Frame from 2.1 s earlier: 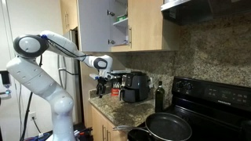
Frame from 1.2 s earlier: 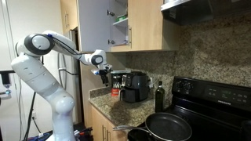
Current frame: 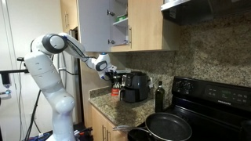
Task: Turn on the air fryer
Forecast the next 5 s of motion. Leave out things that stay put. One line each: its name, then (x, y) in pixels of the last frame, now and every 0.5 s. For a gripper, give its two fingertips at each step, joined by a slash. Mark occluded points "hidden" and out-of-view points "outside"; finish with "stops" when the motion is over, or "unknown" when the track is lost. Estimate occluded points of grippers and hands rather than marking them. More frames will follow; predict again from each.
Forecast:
gripper: (114, 85)/(111, 81) (116, 83)/(112, 80) (116, 83)/(112, 80) (121, 80)/(116, 80) (119, 81)/(113, 80) (117, 81)/(111, 80) (115, 84)/(108, 82) (118, 74)/(112, 74) (118, 76)/(112, 75) (120, 85)/(115, 82) (119, 85)/(114, 83)

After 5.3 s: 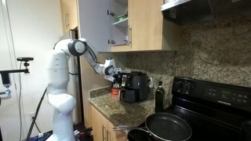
gripper: (120, 85)/(115, 84) (123, 85)/(117, 83) (124, 85)/(119, 83) (125, 85)/(120, 83) (125, 86)/(120, 84) (125, 86)/(120, 84) (126, 77)/(121, 75) (124, 78)/(120, 76) (123, 82)/(119, 80) (125, 85)/(121, 82) (126, 85)/(121, 82)

